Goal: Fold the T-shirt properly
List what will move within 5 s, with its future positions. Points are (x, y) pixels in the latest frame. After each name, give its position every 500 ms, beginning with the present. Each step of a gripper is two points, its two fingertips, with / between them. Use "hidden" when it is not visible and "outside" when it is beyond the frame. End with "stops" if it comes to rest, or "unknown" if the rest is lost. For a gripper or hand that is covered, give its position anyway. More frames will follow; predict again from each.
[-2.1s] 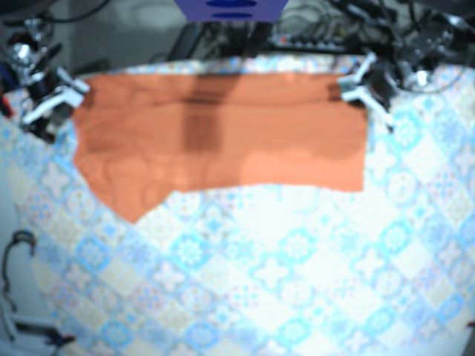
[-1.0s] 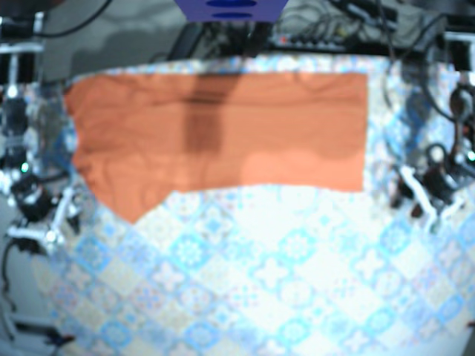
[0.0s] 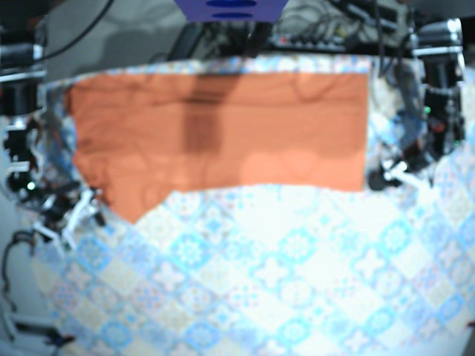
robot's left gripper: (359, 170)/(348, 175) (364, 177)/(355, 185) (356, 184)/(348, 193) (345, 186)/(338, 195) (337, 184)/(330, 193) (337, 180)/(329, 189) (337, 177)/(330, 186) (333, 176)/(333, 176) stops
robot's right gripper: (113, 207)/(90, 222) (113, 207)/(90, 221) (114, 202)/(91, 217) (116, 199)/(93, 214) (116, 199)/(93, 214) (116, 199)/(93, 214) (116, 199)/(93, 214) (116, 199)/(93, 214) (116, 195)/(94, 211) (120, 211)/(100, 215) (142, 197)/(122, 201)

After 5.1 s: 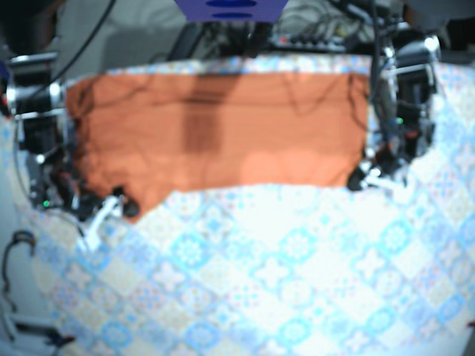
robot's right gripper: (143, 195)/(123, 199) (141, 193)/(121, 198) (142, 181)/(122, 186) (138, 189)/(117, 192) (126, 187)/(105, 189) (129, 186)/(108, 188) (131, 185)/(111, 187) (139, 186)/(119, 189) (136, 185)/(128, 186) (133, 183)/(132, 184) (137, 182)/(136, 183)

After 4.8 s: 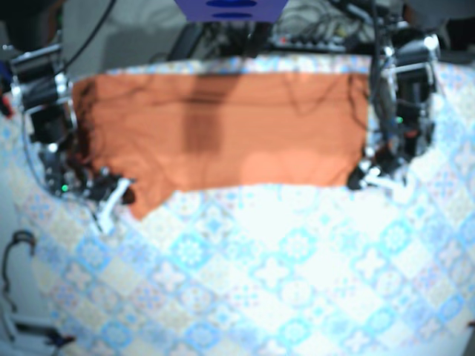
orange T-shirt: (216, 133) (215, 133) (215, 132) (213, 131) (211, 130) (209, 125) (207, 122) (208, 120) (210, 118) stops
robot's left gripper: (333, 173)/(332, 173) (334, 164)/(334, 164) (336, 162)/(335, 162) (344, 156)/(343, 156) (331, 153)/(331, 153) (338, 143)/(338, 143) (338, 135)/(337, 135) (338, 135)/(337, 135) (339, 131)/(338, 131) (339, 131)/(338, 131) (338, 123)/(337, 123)
robot's right gripper: (141, 183)/(140, 183) (131, 191)/(130, 192) (129, 186)/(129, 186) (116, 180)/(115, 180) (115, 179)/(115, 180) (106, 167)/(105, 167) (95, 159)/(94, 159) (97, 142)/(96, 143) (102, 140)/(101, 140) (92, 133)/(92, 133) (99, 123)/(98, 123)

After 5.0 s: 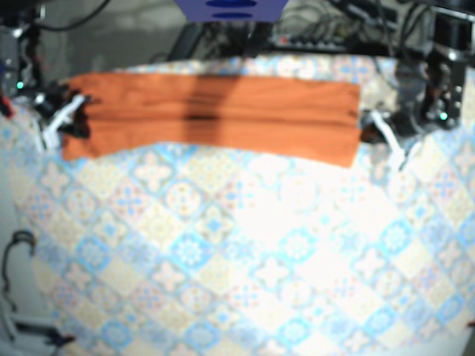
robot's left gripper: (338, 123)/(337, 123) (337, 118)/(337, 117) (337, 111)/(336, 111) (335, 102)/(334, 102) (333, 99)/(333, 98) (336, 103)/(330, 100) (340, 105)/(325, 97) (356, 107)/(337, 99) (356, 107)/(340, 109) (341, 117)/(327, 122) (333, 109)/(320, 114)
robot's right gripper: (99, 123)/(98, 123) (103, 119)/(102, 119) (105, 117)/(104, 117) (111, 113)/(110, 113) (111, 112)/(110, 112) (120, 103)/(108, 107) (98, 118)/(78, 121) (57, 145)/(37, 144) (84, 128)/(60, 131) (77, 129)/(53, 131) (77, 129)/(53, 131)

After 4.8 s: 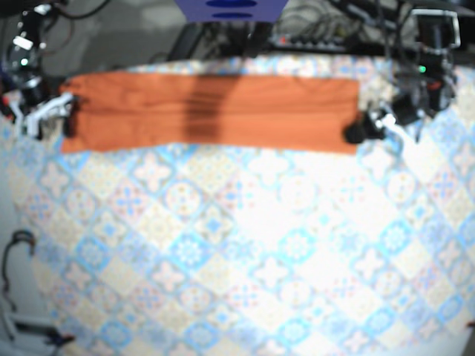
orange T-shirt: (210, 112) (210, 112) (210, 112) (210, 112) (210, 112) (210, 112) (210, 112) (207, 111) (202, 114) (186, 114) (178, 114)
robot's left gripper: (335, 114)/(321, 119) (330, 105)/(316, 108) (326, 101)/(312, 103) (325, 88)/(309, 86) (325, 89)/(307, 86) (321, 97)/(305, 94) (314, 97)/(313, 96) (308, 91)/(306, 91) (296, 111)/(294, 110) (260, 119)/(258, 117) (236, 109)/(234, 106)

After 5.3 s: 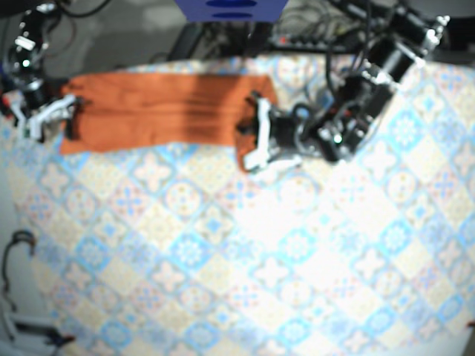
orange T-shirt: (173, 113) (168, 113) (163, 113) (160, 113) stops
robot's left gripper: (229, 111)/(227, 108) (208, 104)/(207, 101) (183, 111)/(182, 109) (171, 96)/(170, 93) (174, 98)/(173, 95) (171, 101)/(170, 98) (175, 120)/(165, 100) (198, 141)/(183, 118) (204, 114)/(201, 111) (205, 114)/(205, 114) (208, 118)/(208, 118)
robot's right gripper: (80, 131)/(56, 134) (81, 131)/(56, 134) (84, 129)/(59, 132) (84, 129)/(59, 132) (84, 129)/(59, 132) (84, 127)/(60, 130) (85, 124)/(60, 127) (85, 124)/(61, 127) (85, 124)/(61, 127) (88, 123)/(63, 126) (92, 122)/(67, 124)

